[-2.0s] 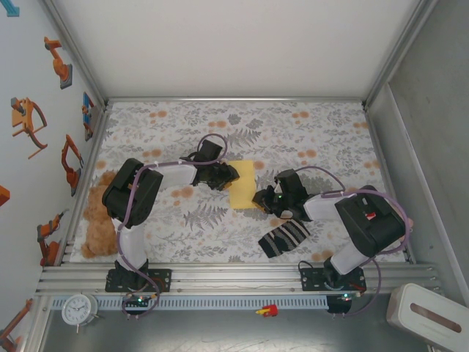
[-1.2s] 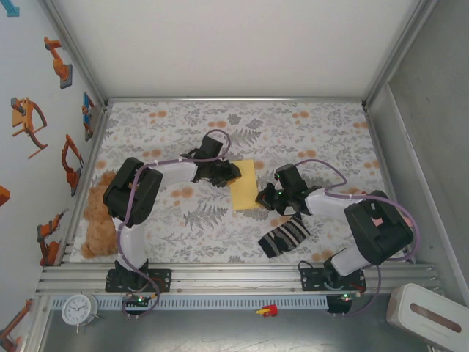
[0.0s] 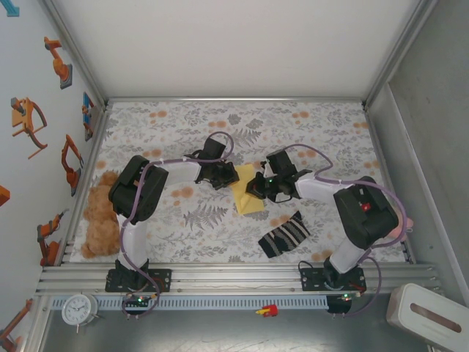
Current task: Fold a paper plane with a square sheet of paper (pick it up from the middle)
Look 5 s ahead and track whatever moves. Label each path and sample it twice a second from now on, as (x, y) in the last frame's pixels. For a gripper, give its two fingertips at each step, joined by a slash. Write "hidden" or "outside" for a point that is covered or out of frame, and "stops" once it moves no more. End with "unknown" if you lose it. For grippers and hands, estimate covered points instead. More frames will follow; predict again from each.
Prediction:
robot's left gripper: (237, 181)/(238, 181) (237, 181)/(238, 181) (242, 180)/(242, 180) (240, 173)/(242, 173) (238, 180)/(239, 179) (238, 180)/(239, 179) (238, 180)/(239, 179) (238, 180)/(239, 179) (238, 180)/(239, 179) (238, 180)/(239, 179) (218, 167)/(222, 165)

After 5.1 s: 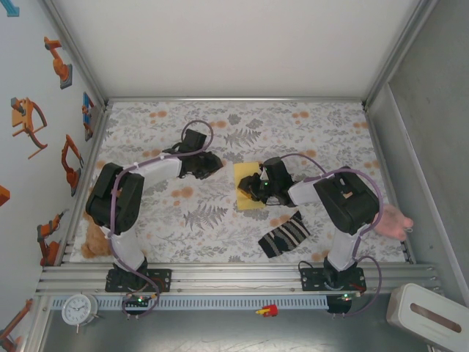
robot's left gripper: (217, 169)/(221, 167) (233, 180)/(234, 180) (239, 186)/(240, 186) stops
robot's right gripper: (238, 187)/(242, 191) (242, 191)/(242, 192) (242, 192)/(242, 192) (242, 192)/(242, 192) (245, 190)/(245, 190) (249, 194)/(249, 194) (256, 190)/(256, 191) (250, 186)/(250, 187) (260, 187)/(260, 187) (258, 184)/(258, 184) (251, 190)/(251, 190)

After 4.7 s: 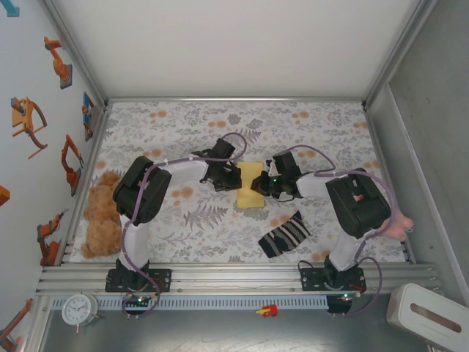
robot's left gripper: (239, 187)/(240, 187) (238, 186)/(240, 185) (247, 193)/(248, 192) (248, 201)/(249, 200) (247, 198)/(248, 198) (247, 197)/(248, 197) (244, 197)/(244, 197) (242, 195)/(242, 195) (246, 201)/(247, 200) (243, 201)/(244, 201) (242, 201)/(242, 201)

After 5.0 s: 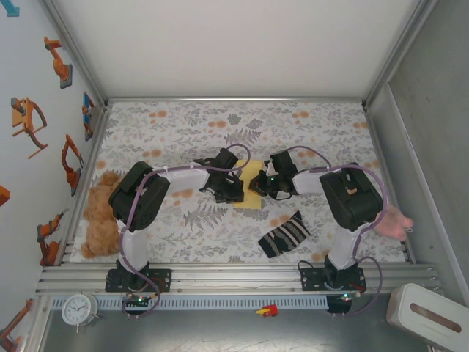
robot's left gripper: (242, 201)/(242, 201) (234, 208)/(234, 208) (242, 199)/(243, 199) (239, 201)/(240, 201) (240, 201)/(240, 201) (240, 201)/(240, 201) (236, 204)/(236, 204) (235, 201)/(236, 201) (237, 201)/(238, 201) (237, 201)/(238, 200) (243, 187)/(248, 185)
robot's right gripper: (250, 190)/(250, 190) (250, 189)/(250, 190) (250, 189)/(250, 189) (250, 189)/(250, 189) (250, 184)/(250, 184) (244, 195)/(244, 195) (244, 195)/(244, 195) (244, 195)/(244, 195) (245, 194)/(245, 194) (267, 180)/(267, 180) (270, 179)/(278, 185)

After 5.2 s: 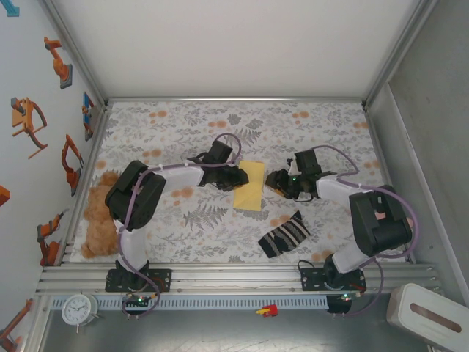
robot's left gripper: (243, 185)/(248, 183) (239, 186)/(245, 183) (239, 186)/(244, 183) (239, 186)/(244, 182) (239, 186)/(244, 182) (239, 186)/(244, 182) (239, 186)/(244, 182) (239, 186)/(244, 182) (238, 187)/(242, 183) (235, 189)/(239, 186) (234, 189)/(238, 186)
robot's right gripper: (266, 183)/(274, 189) (257, 186)/(263, 192) (256, 187)/(259, 191) (254, 183)/(256, 186) (257, 186)/(260, 190) (255, 185)/(258, 189) (254, 186)/(257, 189) (250, 184)/(252, 187) (252, 188)/(254, 191) (251, 187)/(253, 190) (246, 186)/(249, 189)

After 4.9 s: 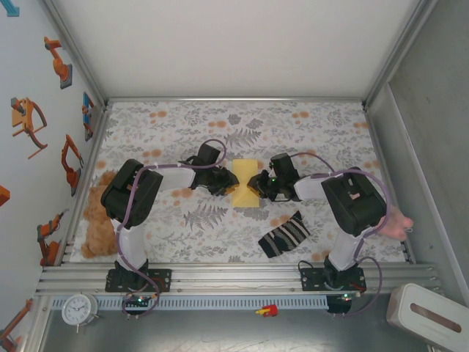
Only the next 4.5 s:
folded yellow paper: (245, 183) (242, 174) (239, 165) (236, 156) (237, 153) (238, 150) (220, 153) (196, 146) (204, 167) (208, 180)
robot's left gripper: (234, 189)/(238, 186) (234, 189)/(238, 185) (221, 181)/(227, 173) (225, 172)/(232, 161) (230, 168)/(234, 162) (232, 166)/(233, 165) (220, 162)/(221, 161) (193, 165)/(194, 166) (213, 182)/(219, 184) (214, 178)/(227, 176)
robot's right gripper: (248, 185)/(250, 188) (243, 186)/(245, 188) (243, 177)/(243, 177) (236, 157)/(236, 157) (237, 154)/(237, 154) (241, 152)/(243, 156) (268, 154)/(278, 160) (284, 159)/(296, 165) (291, 162)/(303, 168) (272, 172)/(283, 177)

